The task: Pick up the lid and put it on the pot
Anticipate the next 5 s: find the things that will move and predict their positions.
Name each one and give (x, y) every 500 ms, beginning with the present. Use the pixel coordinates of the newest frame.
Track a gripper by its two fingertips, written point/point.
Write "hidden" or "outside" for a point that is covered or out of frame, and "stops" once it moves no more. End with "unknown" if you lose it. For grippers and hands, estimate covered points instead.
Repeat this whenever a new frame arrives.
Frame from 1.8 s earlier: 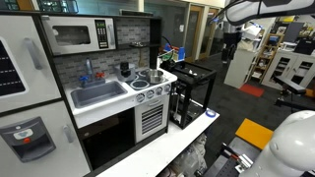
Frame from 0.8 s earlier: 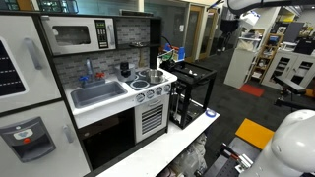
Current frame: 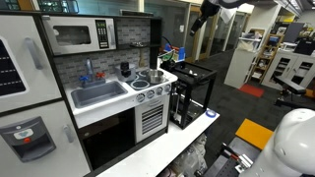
gripper: (199, 26)/(192, 35) outside/(216, 13) (221, 0)/(218, 13) (223, 1)/(217, 13) (224, 3)/(217, 13) (228, 8)/(220, 17) (236, 13)/(228, 23) (255, 17)/(244, 28) (248, 32)/(236, 40) (233, 44)/(220, 48) (231, 41)/(218, 45)

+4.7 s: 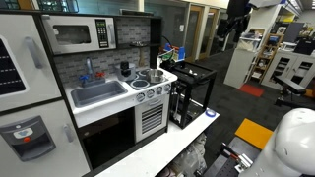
gripper: (234, 42)/(221, 46) (225, 41)/(212, 45) (205, 48)/(194, 52) (191, 43)/(179, 48) (189, 41)/(176, 46) (182, 37)/(170, 41) (171, 34)/(159, 38) (164, 31)/(152, 36) (158, 32)/(145, 35) stops

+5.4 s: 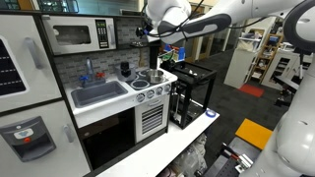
gripper: (154, 33)/(141, 37) (153, 34)/(140, 37) (151, 36)/(138, 39) (147, 36)/(134, 39) (144, 36)/(131, 39) (142, 36)/(129, 39) (144, 38)/(131, 40) (144, 40)/(132, 41) (141, 41)/(135, 42) (138, 41)/(138, 41) (140, 36)/(139, 36)

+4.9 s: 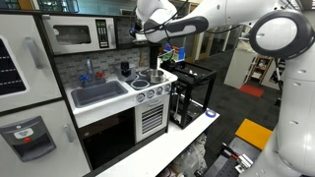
silver pot lid: (139, 42) (142, 32) (147, 31) (156, 40) (162, 54) (166, 59) (170, 64) (165, 65) (161, 65) (155, 66) (154, 66)
gripper: (139, 39)/(138, 39) (143, 28)/(142, 28) (146, 27)/(146, 27) (155, 37)/(155, 37) (163, 50)/(163, 51) (170, 60)/(170, 61) (169, 60)/(169, 60) (165, 60)/(165, 60) (162, 61)/(161, 61) (155, 62)/(155, 62) (154, 63)/(154, 63)

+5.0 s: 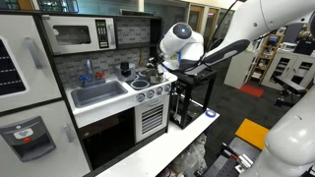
silver pot lid: (154, 66) (154, 68) (154, 69) (155, 70) (155, 70) (155, 70) (155, 71) stops
gripper: (154, 63)/(154, 63) (154, 66)/(153, 66) (154, 67)/(154, 67) (155, 67)/(155, 67) (156, 68)/(155, 68) (155, 68)/(155, 68) (155, 70)/(155, 70) (155, 70)/(154, 70) (156, 70)/(152, 71) (158, 68)/(148, 71) (156, 63)/(144, 66)

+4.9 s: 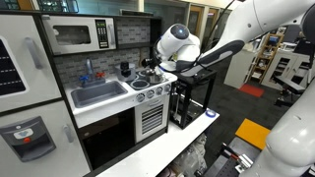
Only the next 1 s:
gripper: (157, 63)/(144, 66) (146, 74)/(133, 77) (159, 58)/(146, 60)

